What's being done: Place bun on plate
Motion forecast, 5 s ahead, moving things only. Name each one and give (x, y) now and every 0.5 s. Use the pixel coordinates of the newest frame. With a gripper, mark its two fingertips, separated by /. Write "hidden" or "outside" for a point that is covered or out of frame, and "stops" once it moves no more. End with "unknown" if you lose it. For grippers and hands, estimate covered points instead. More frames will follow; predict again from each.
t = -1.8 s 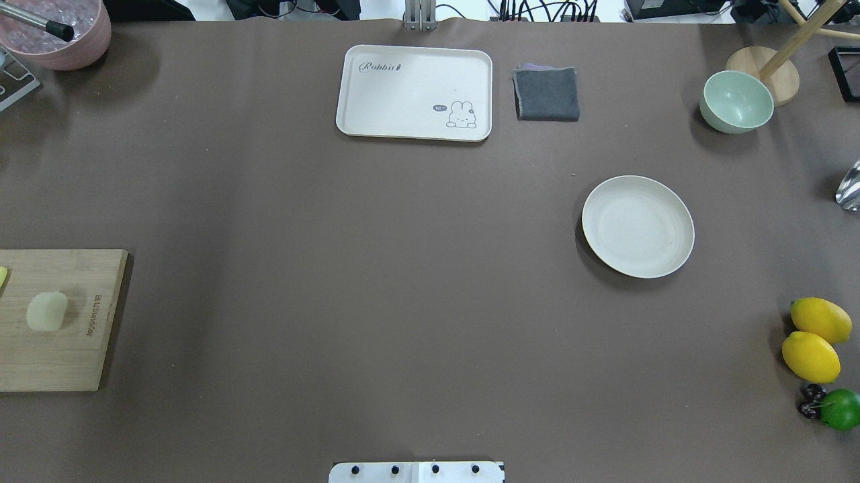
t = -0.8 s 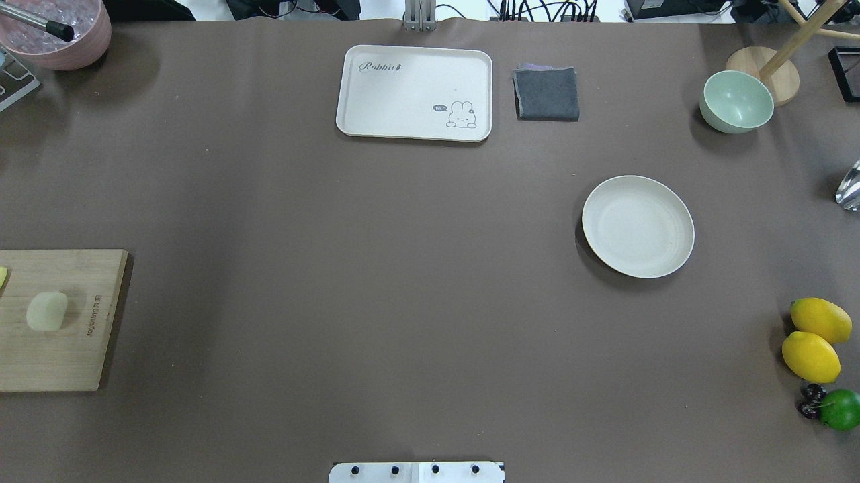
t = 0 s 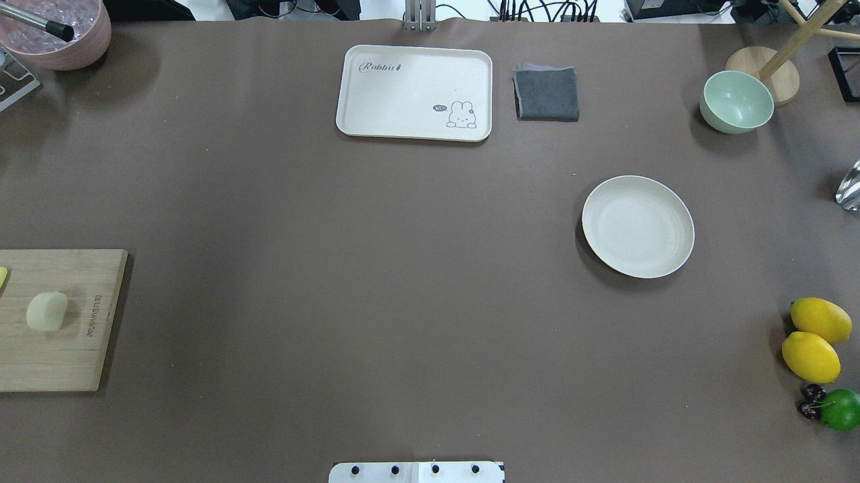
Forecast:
round white plate: (638, 227) (638, 227) (638, 227) (638, 227) (638, 227) (634, 227) (583, 229) (492, 232) (425, 238) (404, 253) (398, 262)
robot's right gripper: outside outside (777, 205)/(826, 205) (690, 207)/(733, 207) (669, 220)/(705, 222) (676, 226)/(683, 227) (640, 216)/(643, 217) (539, 227)/(541, 228) (466, 253)/(468, 254) (457, 267)/(459, 268) (442, 266)/(455, 270)

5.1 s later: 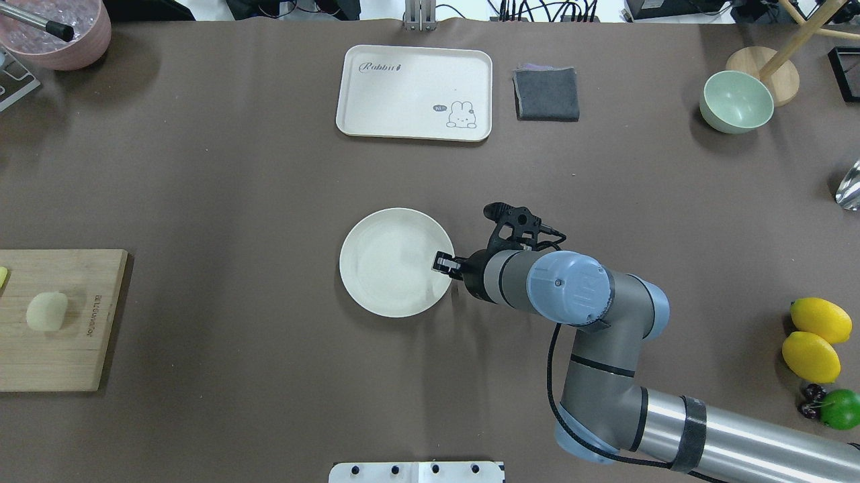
pale steamed bun: (47, 311) (47, 311) (47, 311) (47, 311) (47, 311) (47, 311) (47, 311) (52, 311) (73, 303) (151, 280) (245, 253)
robot's left gripper: outside outside outside/(20, 172) (44, 217)/(89, 222) (12, 272)/(58, 280) (37, 300)/(83, 307) (39, 305)/(81, 312) (51, 306)/(71, 310) (74, 301)/(80, 302) (142, 268)/(147, 269) (246, 245)/(252, 245)
robot's right gripper: (440, 263)/(458, 269) (467, 223)/(515, 237) (606, 185)/(660, 194) (788, 182)/(843, 184) outside outside outside outside outside outside outside

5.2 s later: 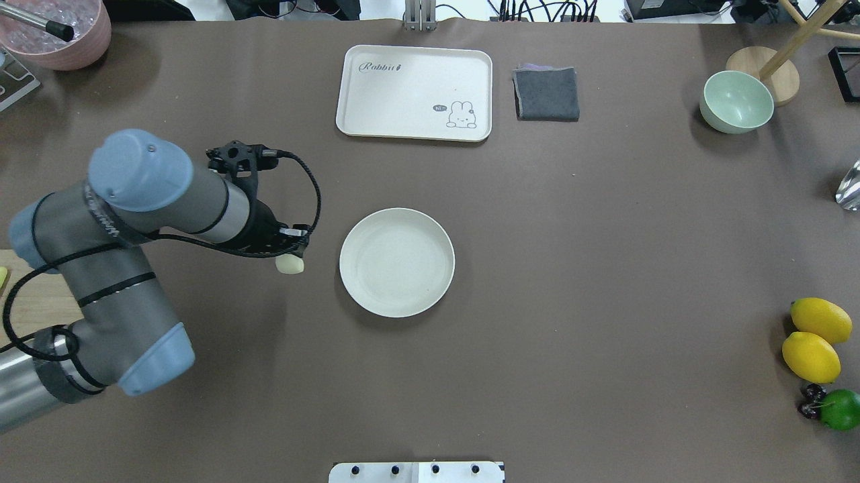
pale steamed bun: (290, 255) (369, 263) (390, 263) stops
robot's left gripper: (292, 252)/(298, 252) (375, 262)/(381, 262) (387, 260)/(398, 259) (375, 260)/(410, 258) (373, 252)/(416, 250) (294, 211)/(350, 213) (108, 132)/(169, 145) outside outside outside outside

